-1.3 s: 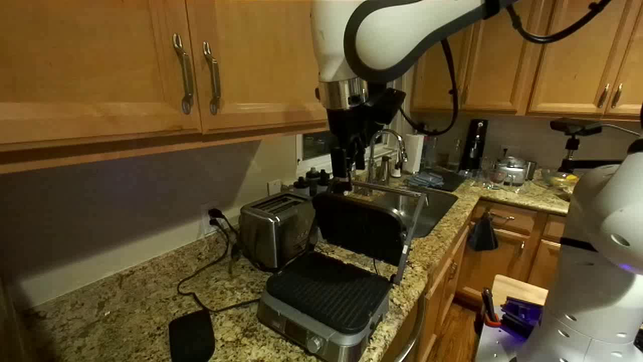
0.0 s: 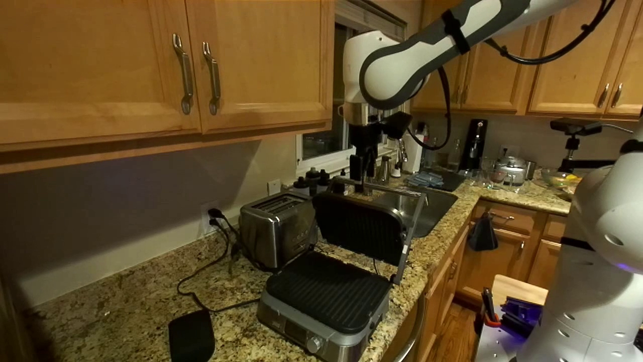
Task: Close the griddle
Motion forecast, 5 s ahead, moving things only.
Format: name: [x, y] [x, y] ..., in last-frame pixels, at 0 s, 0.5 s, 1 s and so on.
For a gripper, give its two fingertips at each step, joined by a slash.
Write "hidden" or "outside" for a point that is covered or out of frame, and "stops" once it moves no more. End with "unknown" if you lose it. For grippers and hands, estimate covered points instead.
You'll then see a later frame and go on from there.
steel griddle lid: [365, 226] [365, 226] [365, 226] [365, 226] [365, 226] [365, 226] [365, 226] [363, 226] [359, 225] [355, 226] [346, 232]
gripper: [370, 175]/[360, 190] [369, 177]/[360, 191] [383, 167]/[373, 179] [382, 173]/[372, 183] [378, 183]/[367, 192] [383, 190]/[374, 197] [378, 195]/[374, 198] [377, 197]/[376, 198] [371, 193]/[370, 194] [355, 192]/[354, 193] [340, 201]/[339, 202]

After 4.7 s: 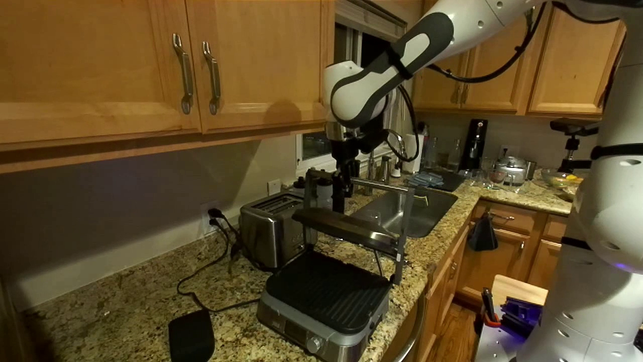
steel griddle lid: [352, 227] [342, 237] [340, 242] [335, 253] [332, 266] [330, 274] [328, 279] stops
gripper: [350, 195]/[349, 196] [332, 209]/[331, 210] [328, 215]/[327, 216] [322, 223]/[321, 224] [309, 251]/[308, 253] [303, 267]/[302, 269] [297, 284]/[296, 286] [298, 276]/[295, 284] [284, 250]/[274, 270] [286, 221]/[271, 243] [321, 216]/[305, 236]

